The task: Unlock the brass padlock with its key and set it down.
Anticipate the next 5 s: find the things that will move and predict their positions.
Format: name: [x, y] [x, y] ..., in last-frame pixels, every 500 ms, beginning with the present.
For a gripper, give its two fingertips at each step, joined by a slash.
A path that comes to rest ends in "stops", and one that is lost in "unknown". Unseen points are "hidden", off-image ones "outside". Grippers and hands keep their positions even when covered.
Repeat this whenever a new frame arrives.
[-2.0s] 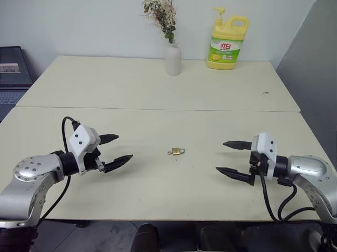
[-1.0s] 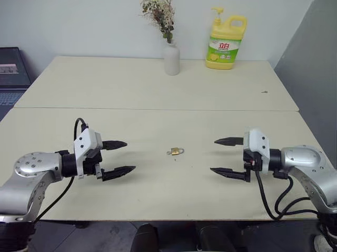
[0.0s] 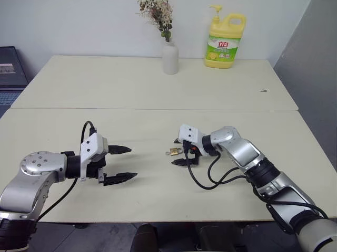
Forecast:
brass padlock: [177, 151] [177, 151] [177, 150] [180, 150] [183, 147] [186, 143] [190, 129] [185, 121] [183, 121] stops
small silver key: [169, 153] [169, 152] [169, 151] [172, 151] [174, 147] [177, 143] [180, 129] [174, 122] [172, 121] stops
left gripper: [132, 150]/[138, 174] [132, 150]/[138, 173] [133, 150]/[139, 173] [135, 150]/[140, 173] [136, 145]/[142, 167] [138, 139]/[144, 160] [145, 129]/[151, 150] [160, 118]/[166, 136] [166, 116]/[172, 130] [171, 119]/[173, 124] [173, 120]/[174, 122]
right gripper: [174, 142]/[171, 163] [172, 143]/[170, 157] [172, 146]/[171, 154] [175, 143]/[174, 155] [179, 142]/[178, 152] [182, 138]/[182, 148] [186, 124]/[186, 133] [181, 116]/[181, 126] [179, 114]/[179, 125] stops

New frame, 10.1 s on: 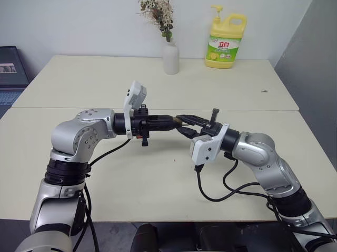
brass padlock: [181, 122] [181, 121] [180, 120] [178, 120] [175, 122] [176, 124] [176, 126] [176, 128] [175, 130] [168, 148] [166, 150]
left gripper: [176, 119]/[180, 124] [176, 119]/[180, 124] [175, 118]/[179, 122] [173, 118]/[176, 123] [170, 119]/[173, 124] [171, 121]/[175, 126] [171, 122]/[175, 128] [171, 121]/[175, 128] [170, 125]/[174, 130] [165, 144]/[168, 148] [160, 144]/[165, 150]
right gripper: [176, 116]/[176, 128] [176, 116]/[176, 128] [176, 109]/[174, 133] [184, 117]/[183, 130] [191, 125]/[191, 128] [187, 124]/[187, 127] [183, 125]/[183, 127] [184, 133]/[183, 135] [191, 140]/[191, 142] [195, 143]/[195, 145] [194, 148]/[194, 150]

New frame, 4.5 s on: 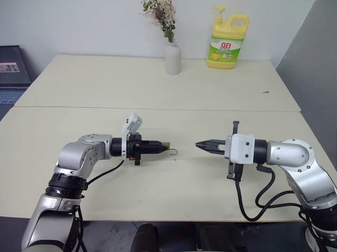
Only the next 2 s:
brass padlock: [168, 148] [166, 150] [163, 153] stops
left gripper: [165, 144]/[168, 148] [160, 144]/[165, 150] [156, 144]/[163, 153] [140, 140]/[148, 156] [127, 140]/[134, 163]
right gripper: [195, 143]/[195, 145] [194, 148]/[194, 150] [192, 153]/[192, 155] [194, 156]/[194, 164] [196, 157]/[196, 173]

